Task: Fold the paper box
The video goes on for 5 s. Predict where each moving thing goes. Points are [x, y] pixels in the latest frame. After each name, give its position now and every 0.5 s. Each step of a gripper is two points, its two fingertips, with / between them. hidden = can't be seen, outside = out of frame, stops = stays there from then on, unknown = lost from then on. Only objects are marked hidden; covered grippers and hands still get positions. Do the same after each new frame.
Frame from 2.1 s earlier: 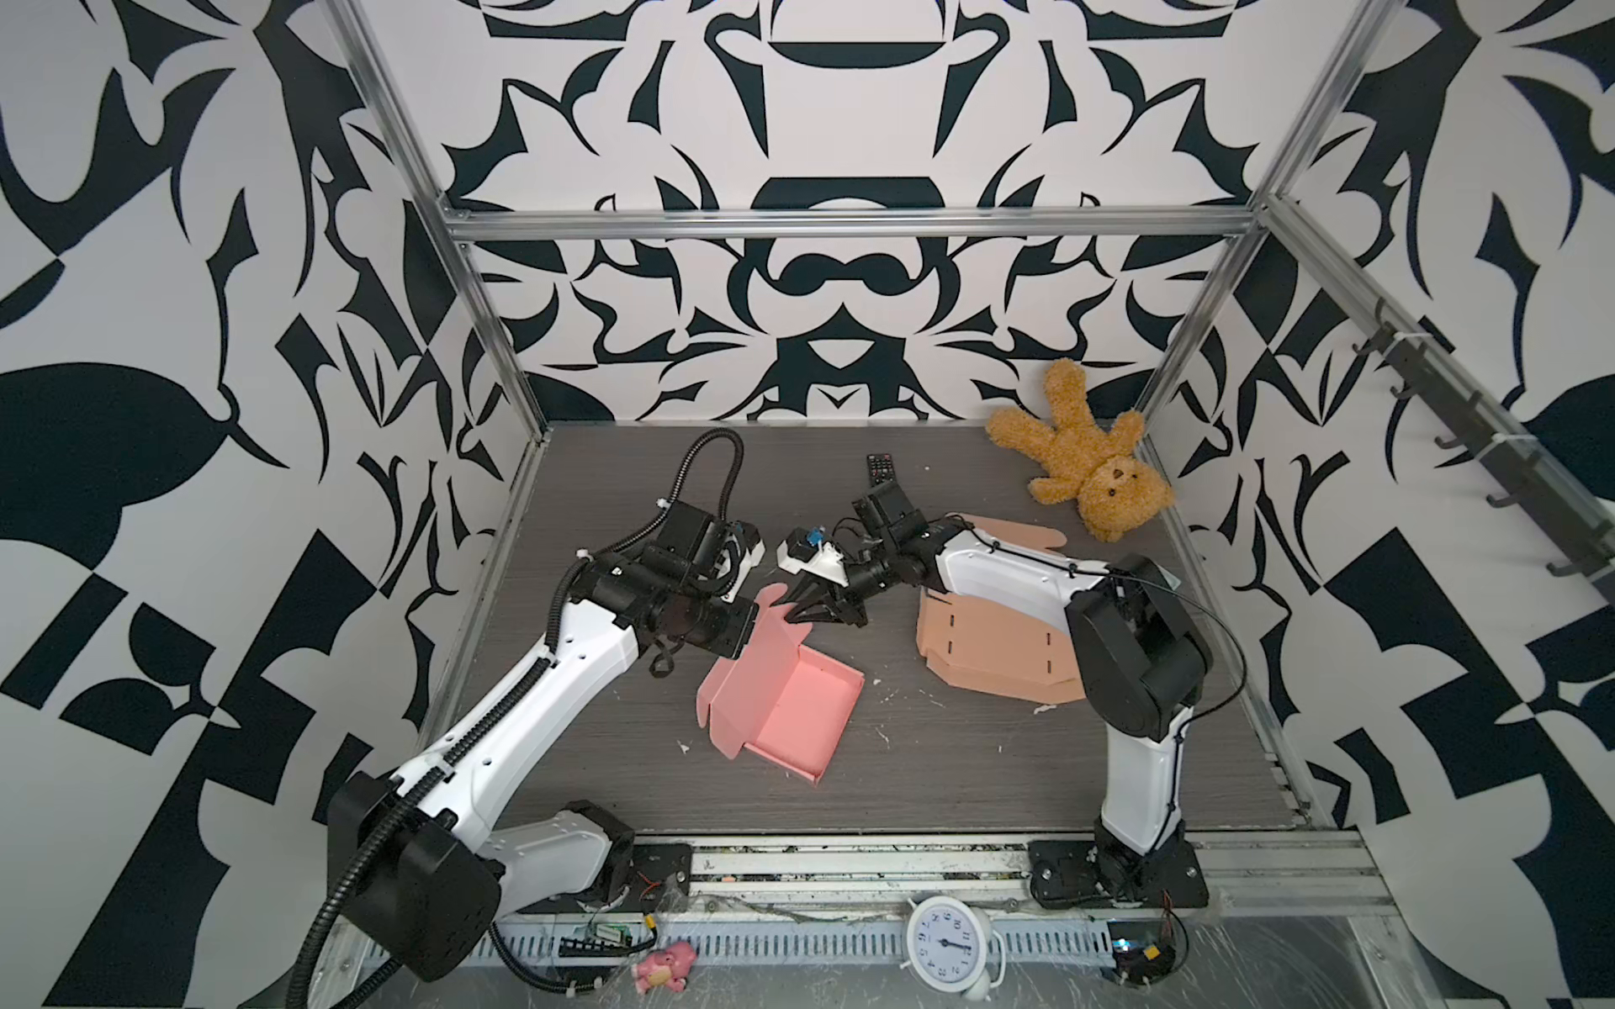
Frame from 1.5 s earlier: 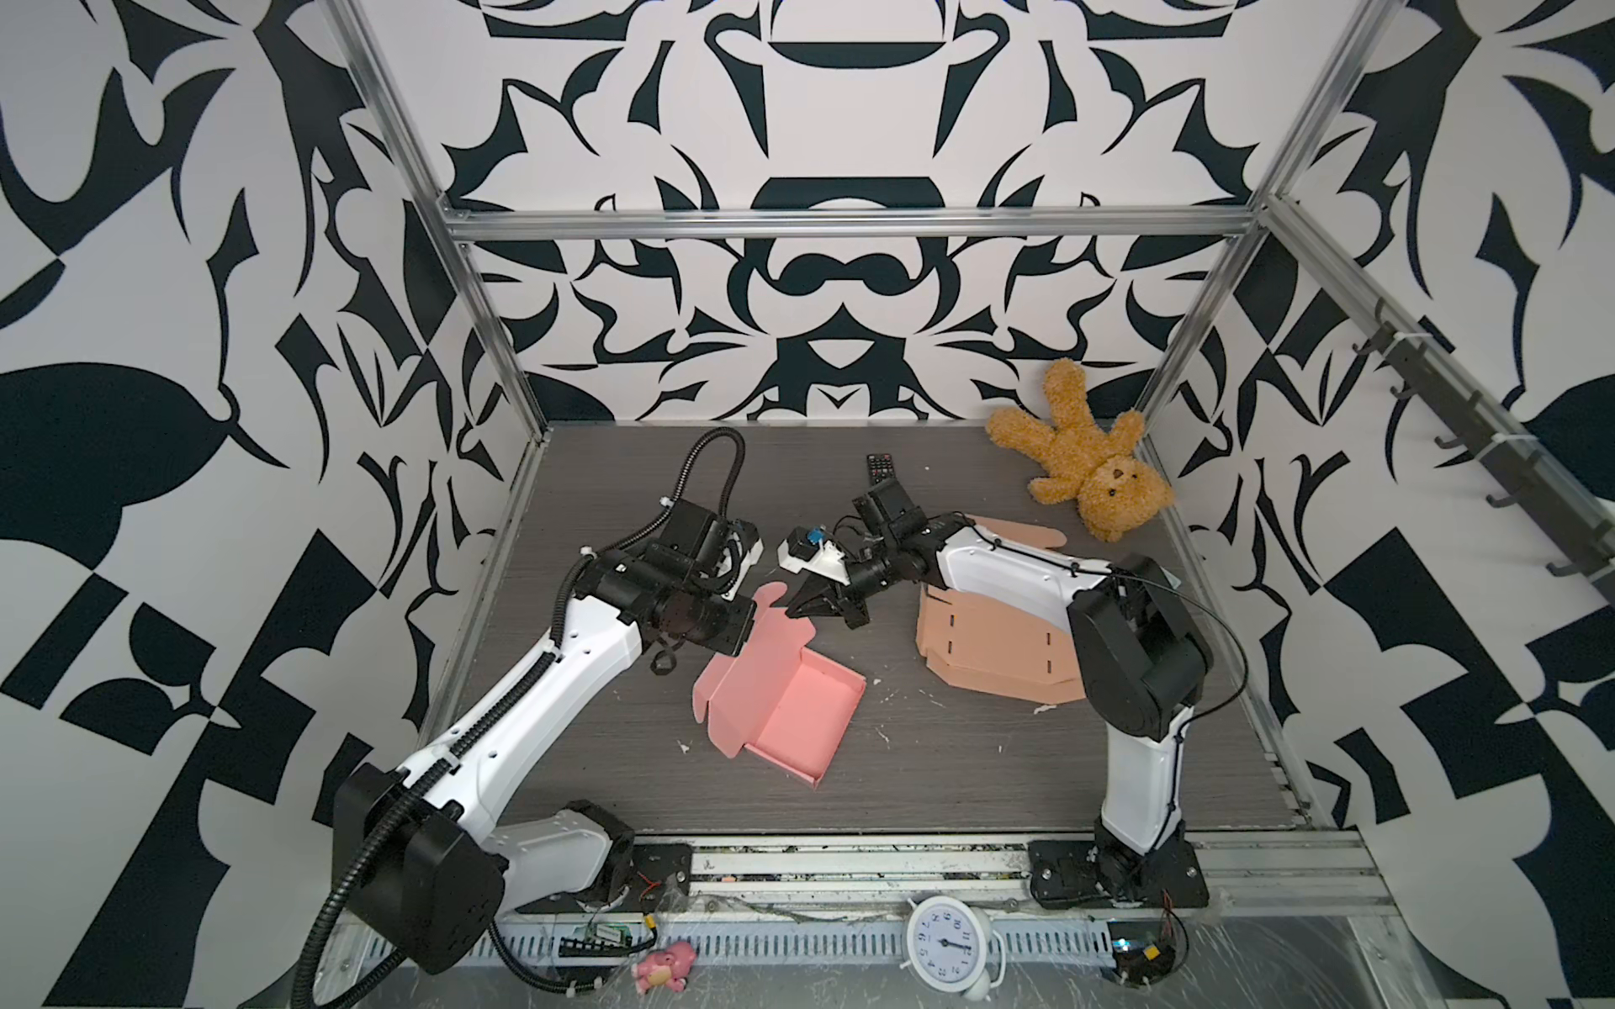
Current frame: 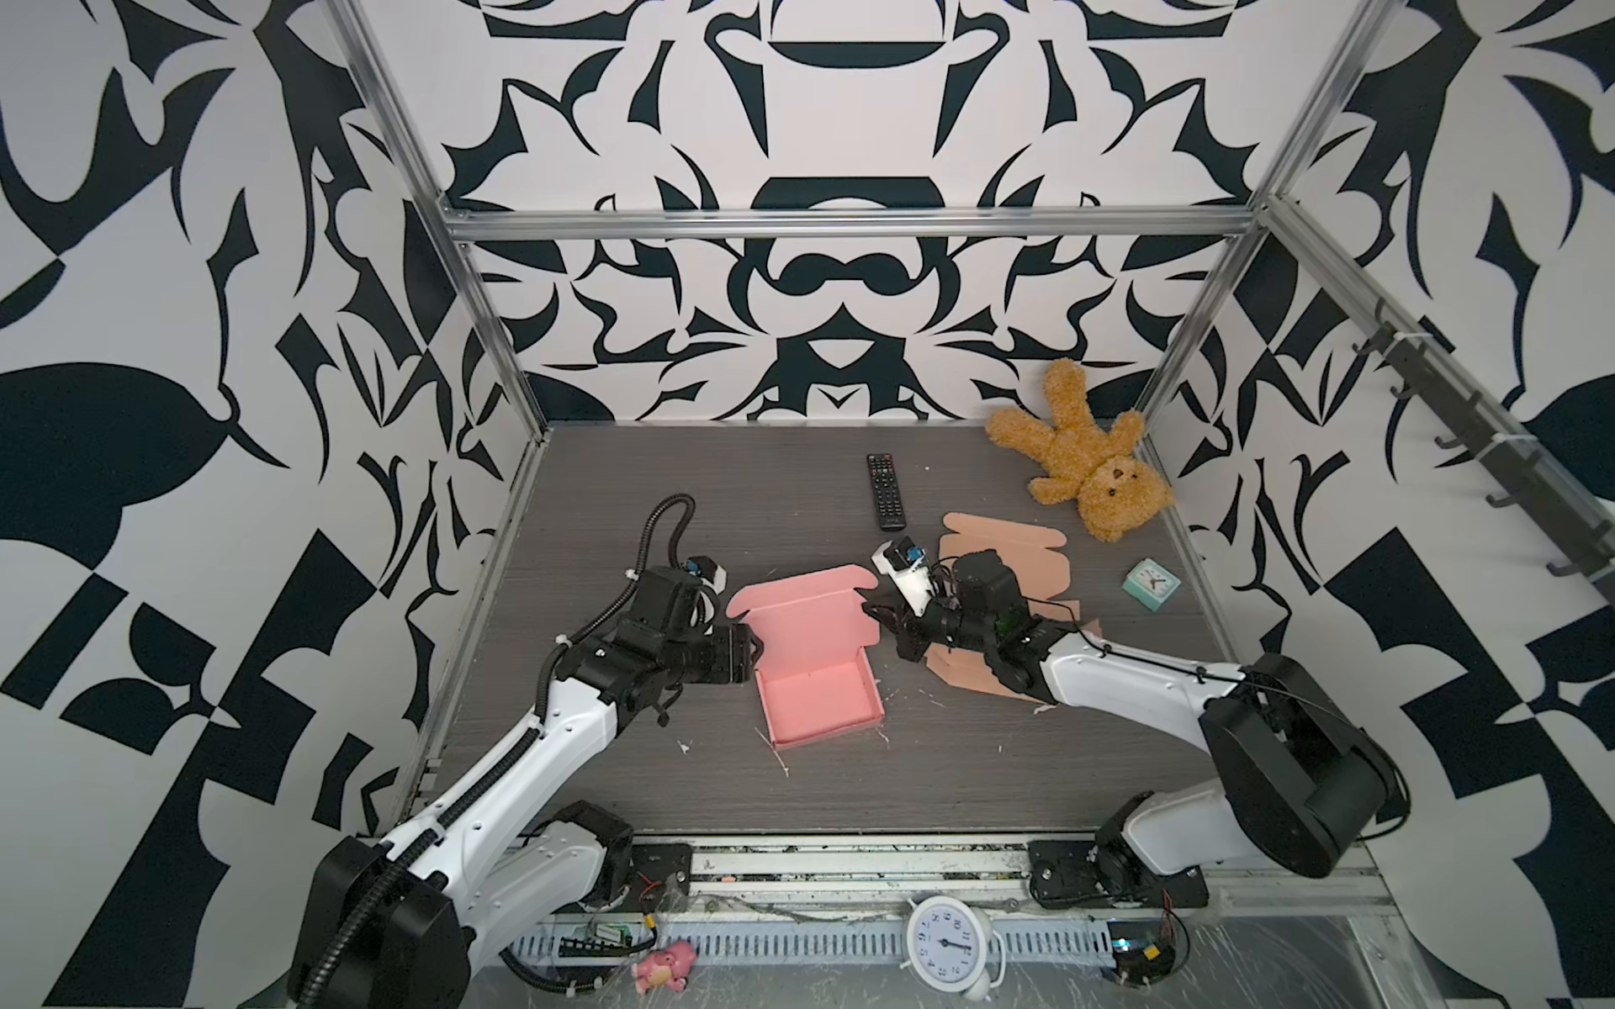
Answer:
pink paper box: [810, 653] [812, 653] [813, 653] [813, 653] [811, 651] [813, 634] [815, 601] [811, 589] [812, 586] [823, 589] [829, 600]
robot's left gripper: [719, 647]/[761, 647] [726, 635]/[761, 635] [737, 630]/[759, 631] [740, 633]/[755, 634] [742, 637]/[749, 637] [749, 620]/[753, 620] [755, 584]/[759, 584] [756, 565]/[762, 565] [762, 561]/[769, 562] [768, 580]/[776, 582] [774, 590]/[781, 592]
robot's right gripper: [864, 607]/[864, 606] [866, 608]/[867, 607] [865, 608]/[866, 608] [866, 607]/[867, 606] [866, 606]/[867, 606] [864, 593]/[865, 592] [854, 557]/[855, 556] [851, 549]/[852, 549] [853, 551]/[855, 550] [858, 564]/[862, 562] [862, 577]/[868, 573]

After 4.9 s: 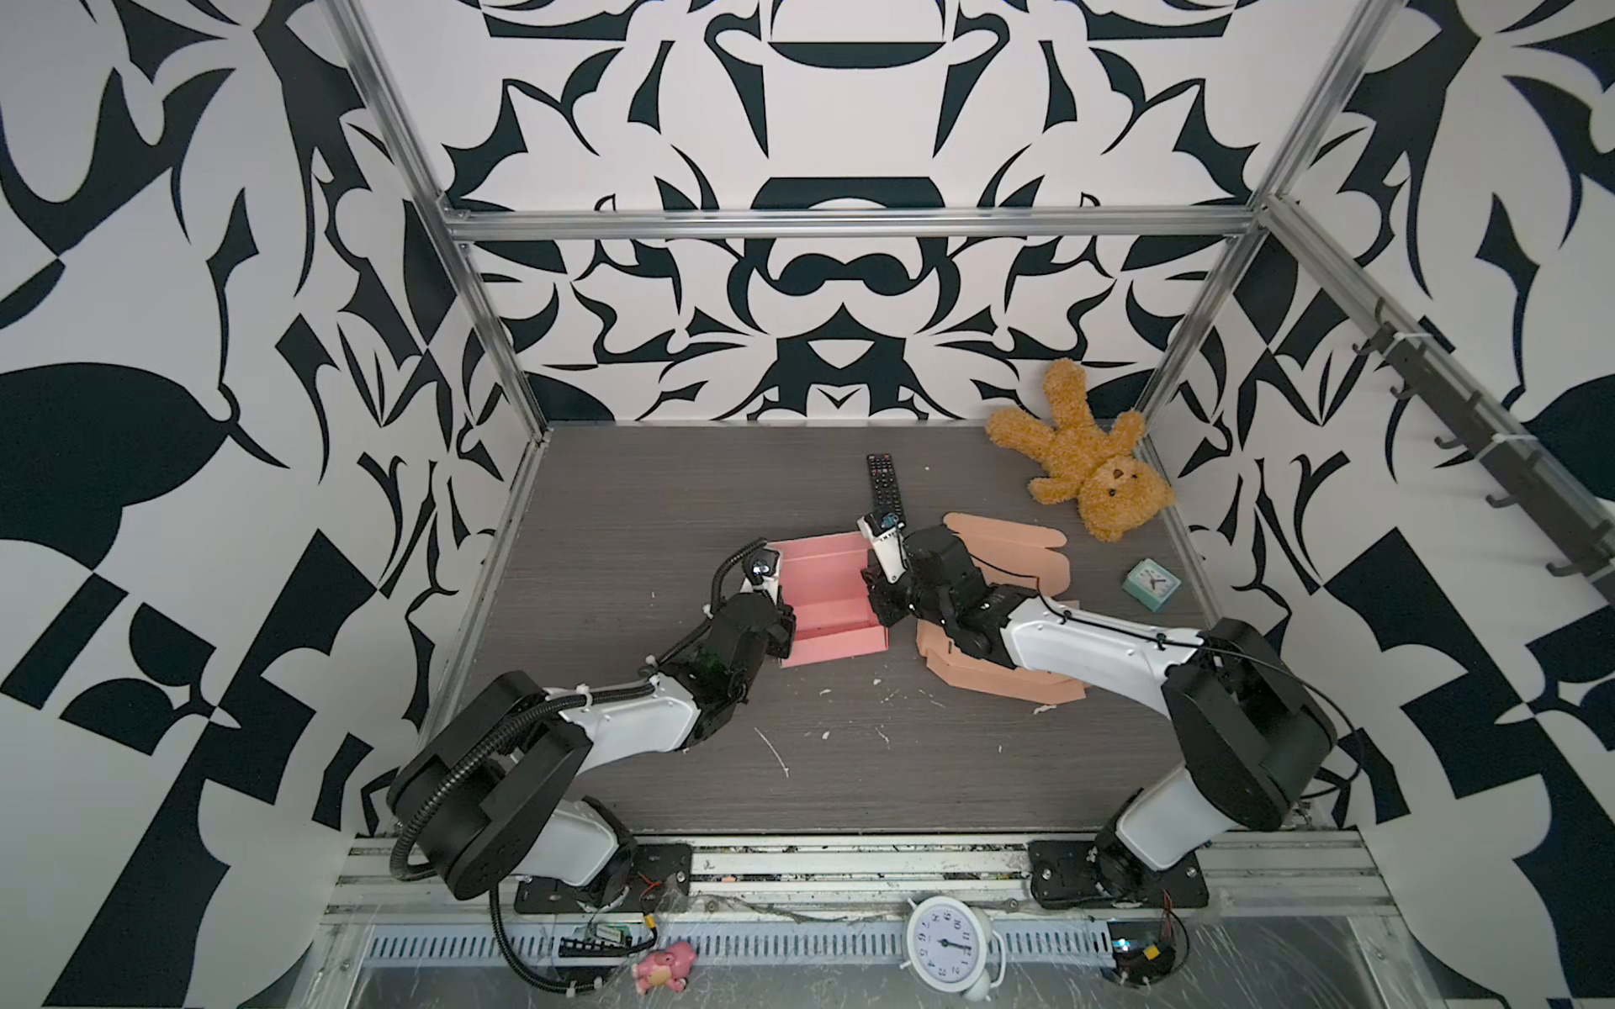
pink paper box: [828, 598] [835, 615] [840, 636] stops
robot's left gripper: [774, 589]/[781, 591] [778, 605]/[785, 607] [783, 630]/[794, 634] [781, 647]/[807, 659] [750, 674]/[784, 686] [741, 635]/[785, 641] [735, 596]/[785, 592] [749, 592]/[797, 587] [752, 611]/[799, 605] [753, 631]/[795, 625] [752, 647]/[791, 640]
robot's right gripper: [862, 575]/[867, 572] [870, 598]/[876, 593] [877, 616]/[883, 612] [883, 635]/[891, 630] [885, 640]/[894, 632] [901, 628]/[914, 619] [869, 569]/[884, 559] [853, 564]/[866, 556] [853, 584]/[866, 577] [862, 609]/[875, 602] [852, 631]/[865, 624]

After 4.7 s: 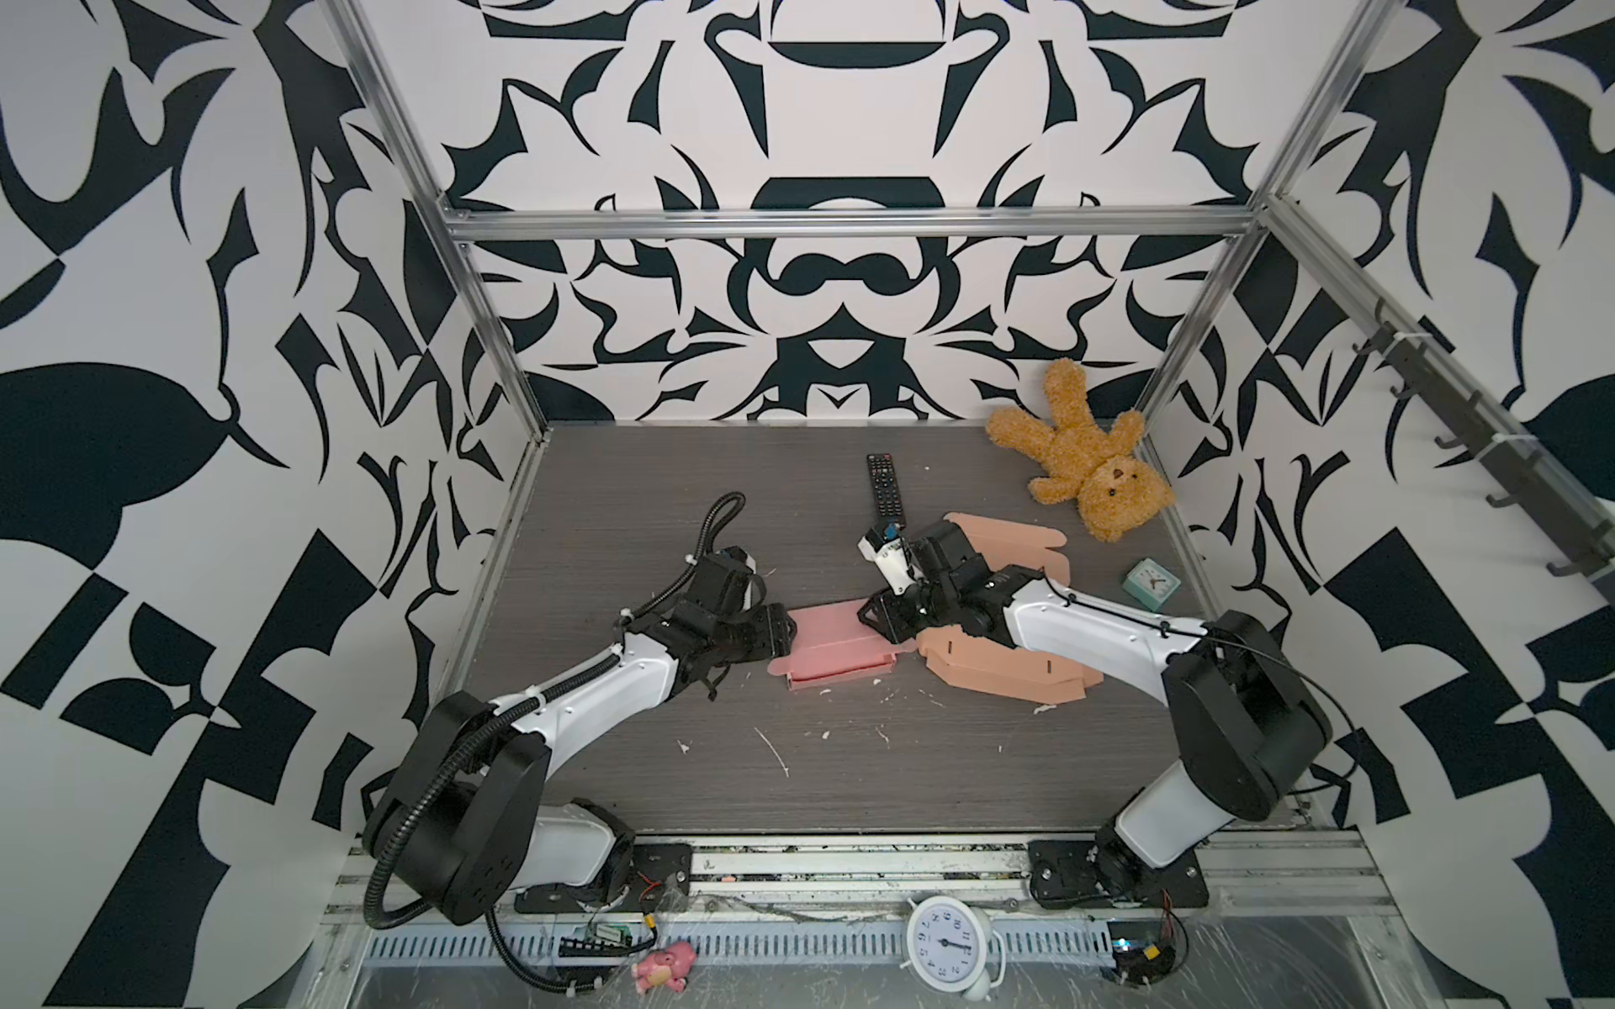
robot's left gripper: [754, 635]/[795, 629] [751, 650]/[790, 644] [755, 648]/[791, 643] [757, 652]/[792, 647] [758, 653]/[792, 648] [756, 649]/[793, 646] [780, 673]/[820, 675] [781, 684]/[822, 684] stops
robot's right gripper: [859, 617]/[872, 610] [853, 639]/[866, 631] [858, 645]/[871, 637] [864, 637]/[877, 630] [868, 641]/[882, 632] [881, 649]/[898, 639] [883, 677]/[908, 663] [877, 684]/[906, 669] [875, 691]/[904, 676] stops

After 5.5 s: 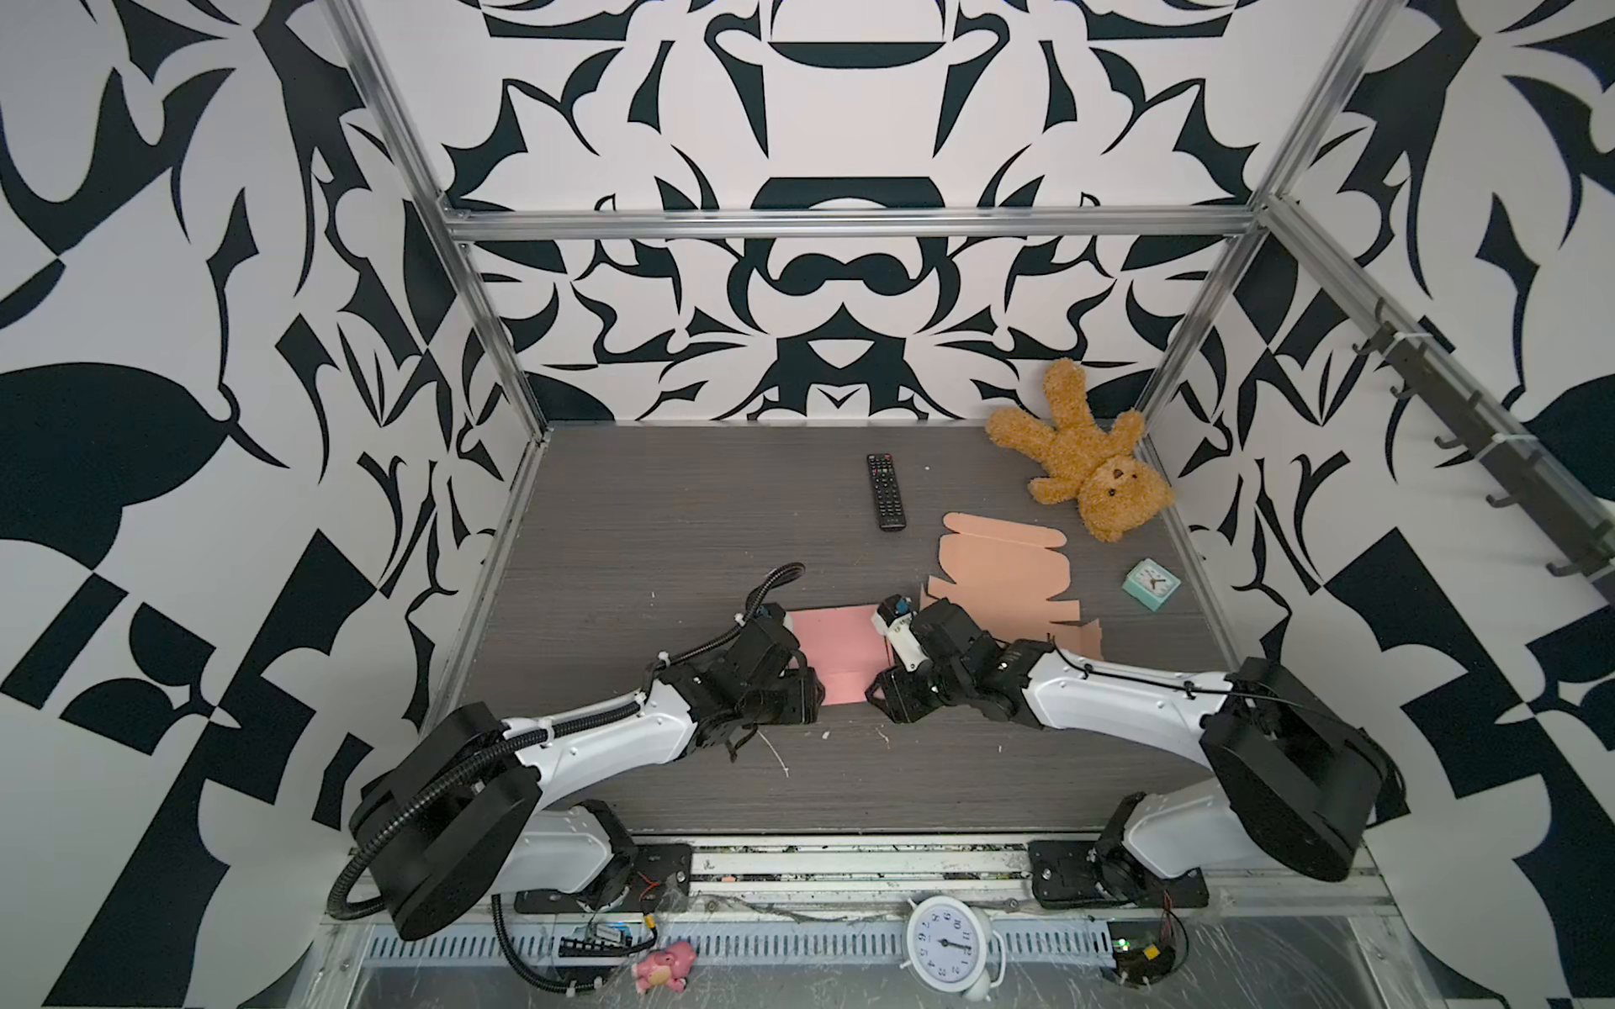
robot's left gripper: [787, 694]/[823, 693] [787, 695]/[821, 694] [786, 694]/[822, 693] [773, 685]/[813, 687] [765, 621]/[807, 619] [794, 592]/[832, 589] [796, 611]/[831, 607] [789, 648]/[822, 644] [801, 676]/[834, 675] [801, 685]/[834, 683] [788, 697]/[819, 696]

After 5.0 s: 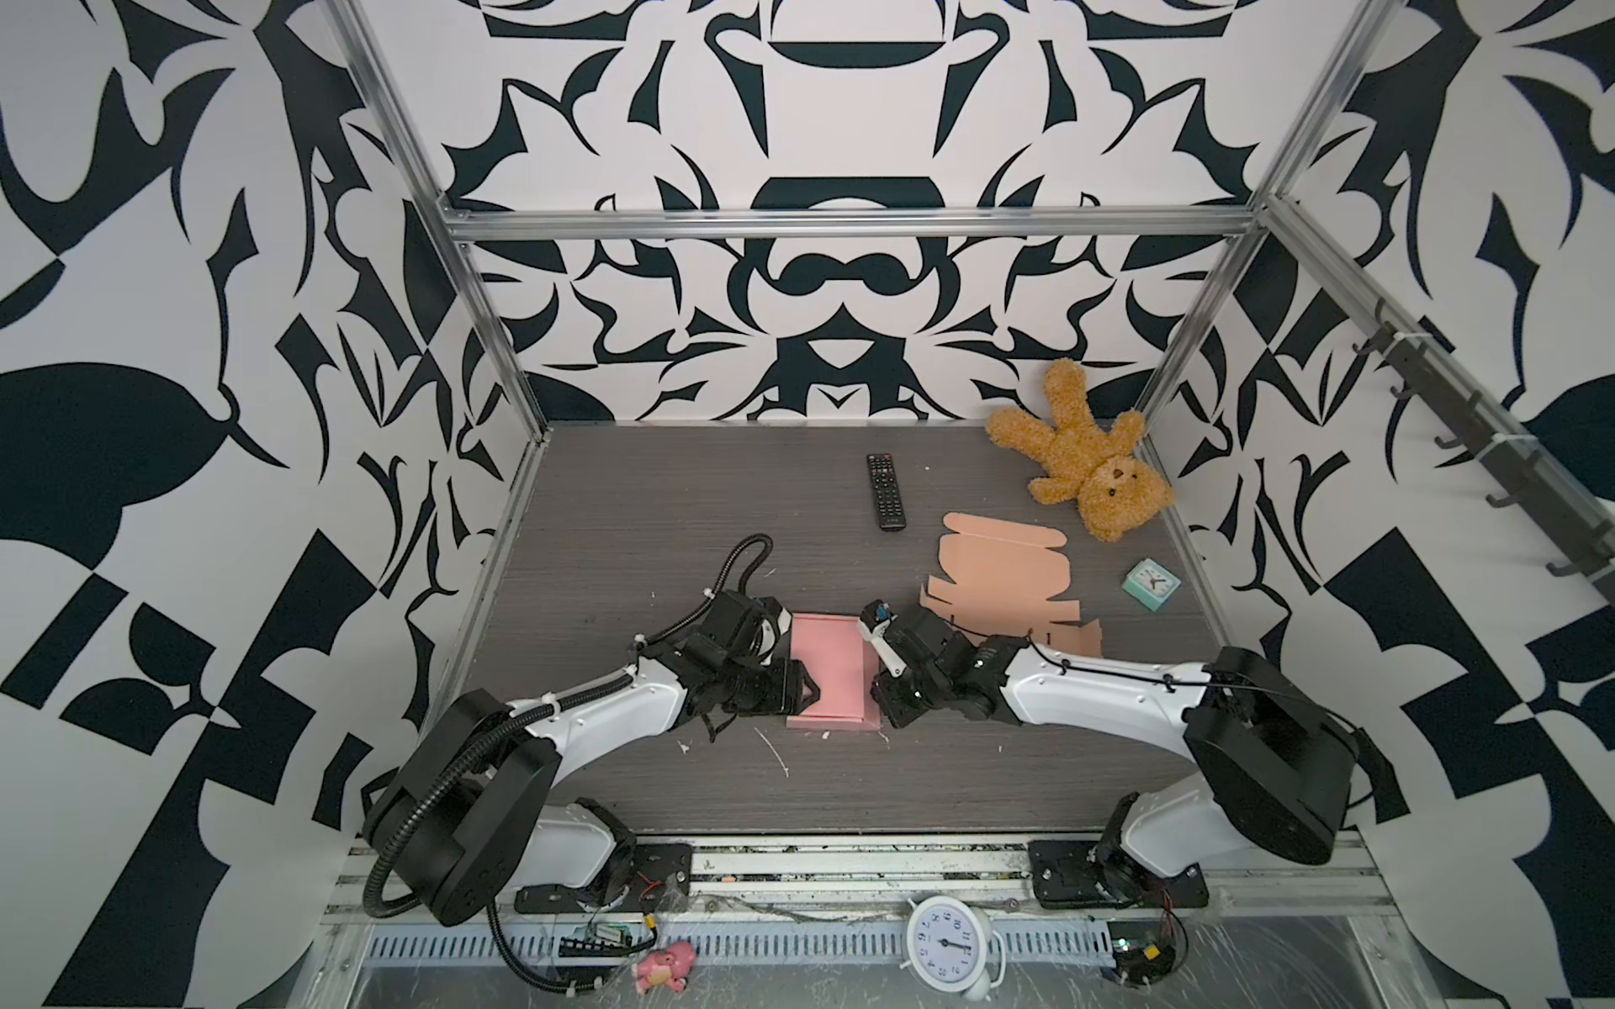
robot's left gripper: [788, 697]/[819, 696] [778, 704]/[809, 703] [774, 707]/[804, 706] [765, 712]/[805, 709] [759, 721]/[799, 717] [765, 727]/[801, 723] [769, 729]/[802, 724] [771, 730]/[803, 725] [766, 732]/[807, 728] [743, 703]/[786, 697] [752, 667]/[793, 659]
robot's right gripper: [872, 696]/[885, 688] [859, 697]/[871, 689] [853, 700]/[865, 691] [854, 712]/[871, 700] [858, 712]/[875, 701] [856, 719]/[873, 708] [851, 721]/[868, 710] [847, 724]/[863, 712] [852, 721]/[869, 710] [866, 689]/[880, 681] [852, 654]/[862, 648]

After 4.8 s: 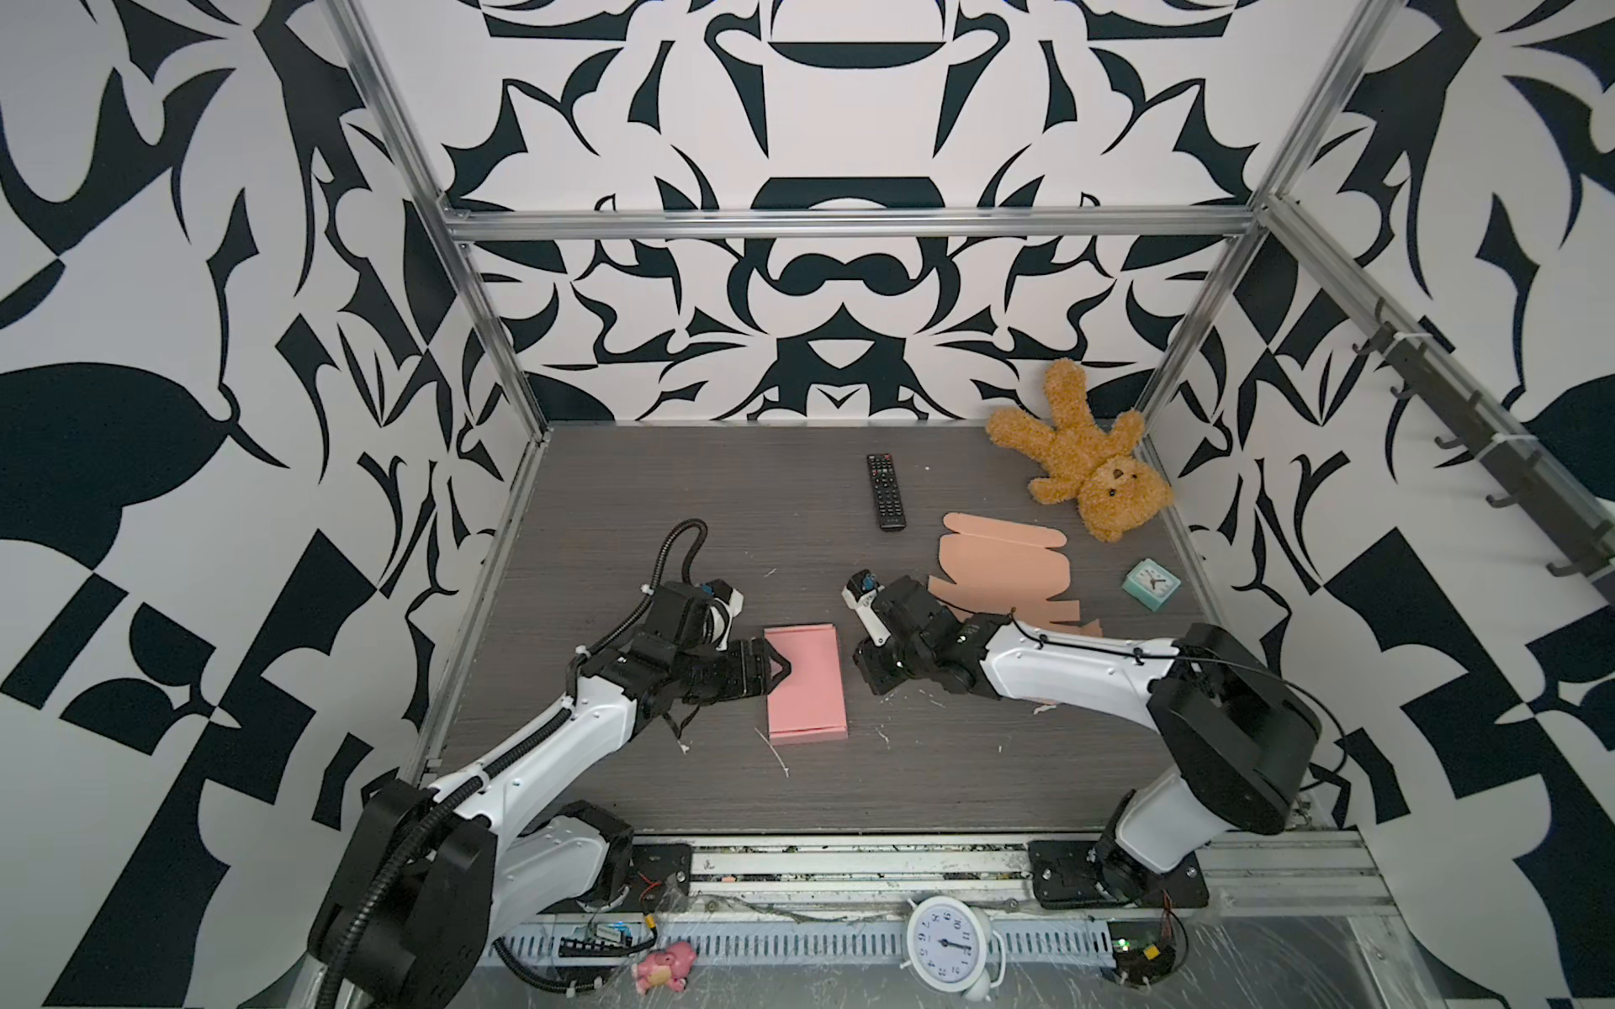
robot's left gripper: [747, 677]/[789, 669] [754, 663]/[794, 654] [763, 663]/[798, 654] [765, 662]/[799, 653] [764, 663]/[798, 652] [759, 664]/[798, 653] [747, 702]/[787, 692] [758, 729]/[796, 722] stops
robot's right gripper: [855, 660]/[866, 654] [852, 651]/[861, 646] [845, 650]/[853, 645] [837, 651]/[845, 647] [836, 655]/[844, 651] [855, 656]/[863, 652] [859, 684]/[866, 680] [859, 708]/[865, 704] [852, 723]/[857, 719] stops

